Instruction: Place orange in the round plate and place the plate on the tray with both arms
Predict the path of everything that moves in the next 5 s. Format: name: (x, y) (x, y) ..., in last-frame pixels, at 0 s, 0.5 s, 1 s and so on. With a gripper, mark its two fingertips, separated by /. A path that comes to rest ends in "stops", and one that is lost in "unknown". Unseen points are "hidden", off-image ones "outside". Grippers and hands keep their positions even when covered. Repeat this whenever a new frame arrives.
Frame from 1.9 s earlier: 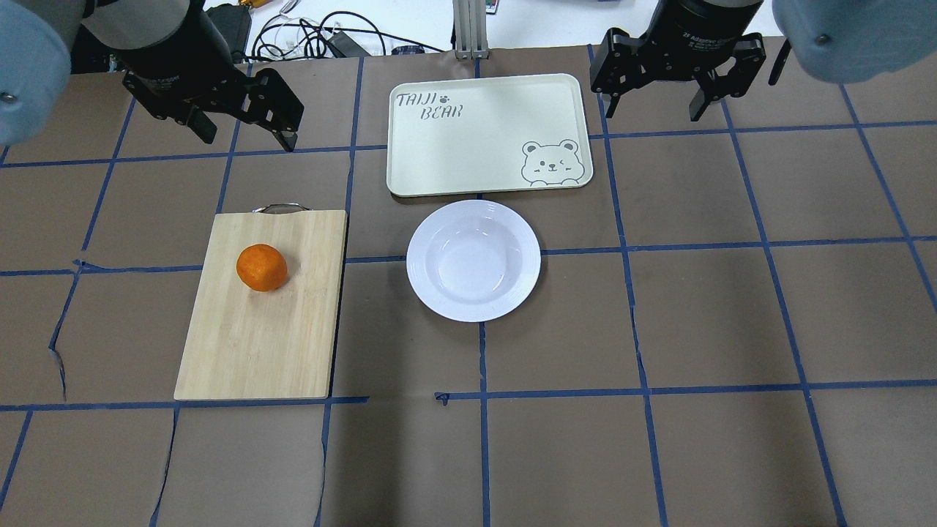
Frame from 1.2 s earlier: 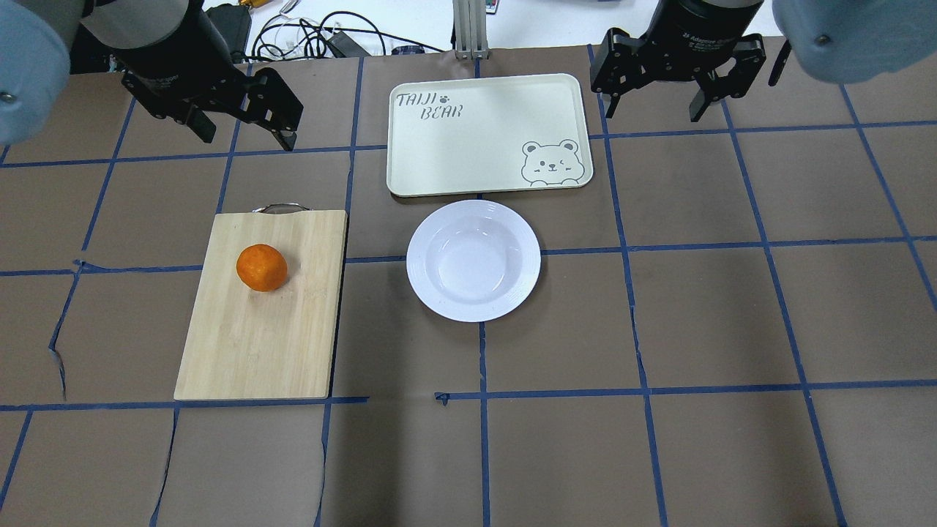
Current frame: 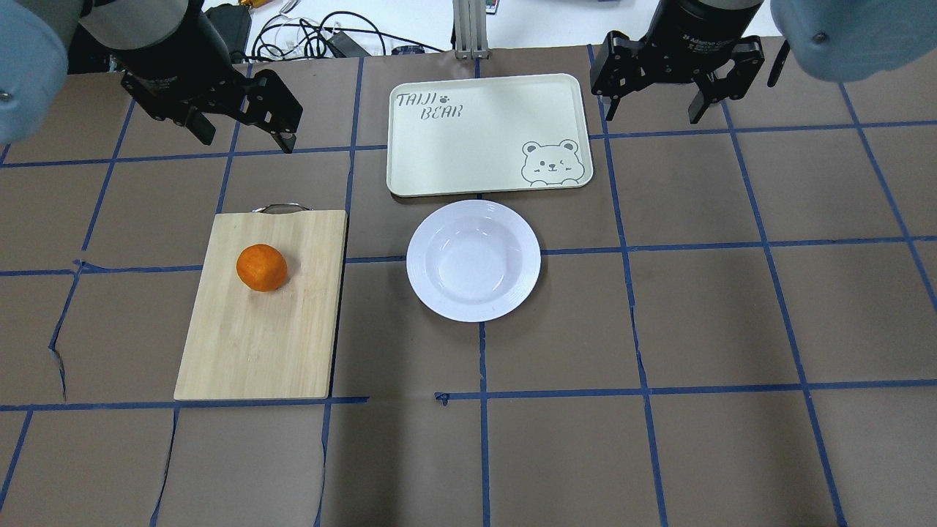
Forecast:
orange: (262, 268) (262, 268) (262, 268) (262, 268) (262, 268) (263, 268) (260, 261) (279, 243) (362, 239) (432, 255) (478, 267)
robot's left gripper: (214, 138)/(288, 145) (214, 139)/(287, 146) (207, 157)/(276, 161) (216, 199)/(276, 203) (229, 246)/(282, 248) (237, 265)/(288, 264) (241, 269)/(285, 268) (250, 243)/(295, 240) (342, 244)/(388, 232) (437, 261)/(480, 243) (457, 275)/(500, 256)

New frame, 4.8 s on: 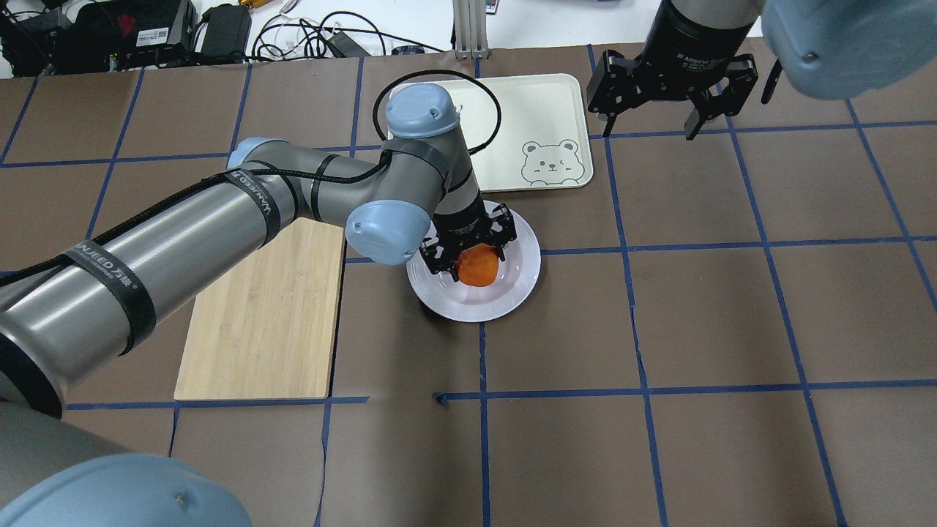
robot's left gripper: (457, 272)/(499, 253) (448, 264)/(497, 243) (369, 213)/(430, 203) (290, 164)/(363, 166) (256, 186)/(331, 190) (238, 182)/(314, 185) (234, 179)/(310, 181) stops
robot's right gripper: (608, 131)/(684, 134) (609, 130)/(685, 134) (608, 128)/(682, 134) (566, 158)/(627, 170) (536, 223)/(585, 233) (518, 242)/(562, 252) (515, 253)/(557, 262) (509, 258)/(541, 264) (506, 263)/(535, 268) (508, 266)/(531, 270) (518, 260)/(522, 261)

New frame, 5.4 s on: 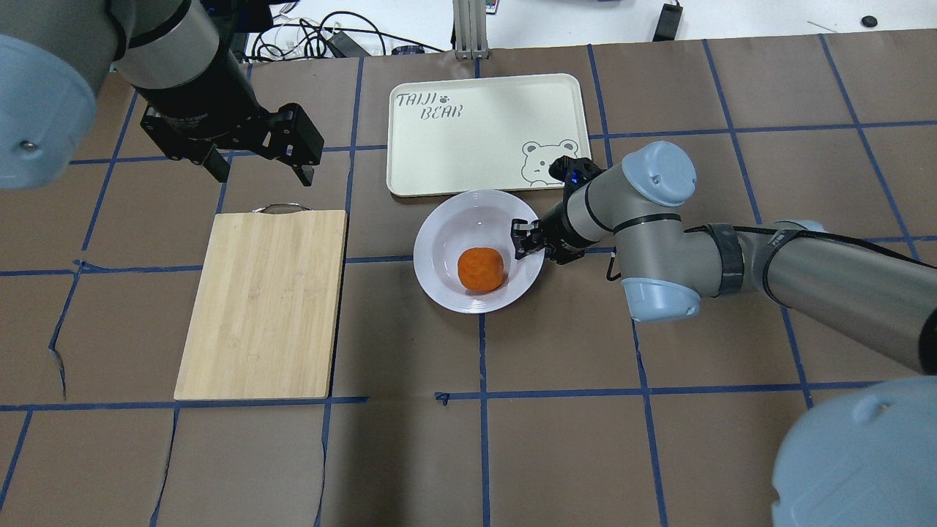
orange: (482, 269) (482, 221) (482, 171) (490, 110) (491, 83) (467, 101) (466, 115) (461, 116) (467, 114) (475, 112) (479, 111)
round white plate: (479, 252) (494, 211) (509, 168) (514, 108) (508, 94) (489, 107) (486, 119) stops
robot's right gripper: (519, 249)/(522, 250) (531, 218)/(533, 219) (547, 170)/(550, 172) (550, 110)/(552, 111) (536, 96)/(538, 98) (523, 112)/(525, 114) (520, 123)/(523, 126) (527, 115)/(546, 128) (573, 109)/(614, 125) (622, 102)/(682, 115) (645, 105)/(723, 113)

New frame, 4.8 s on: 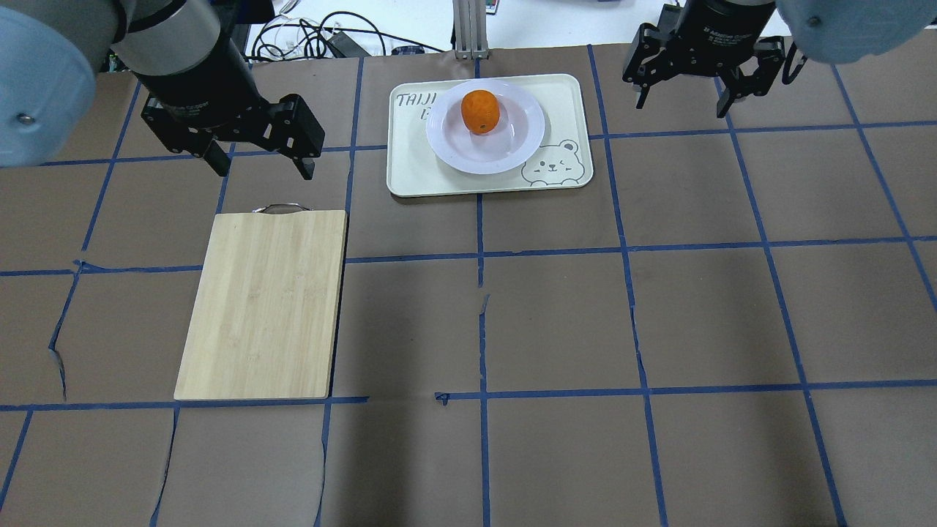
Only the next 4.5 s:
robot's right gripper: (643, 103)/(715, 112) (648, 109)/(729, 118) (648, 111)/(730, 120) (646, 117)/(728, 126) (646, 124)/(727, 133) (645, 124)/(727, 133) stops

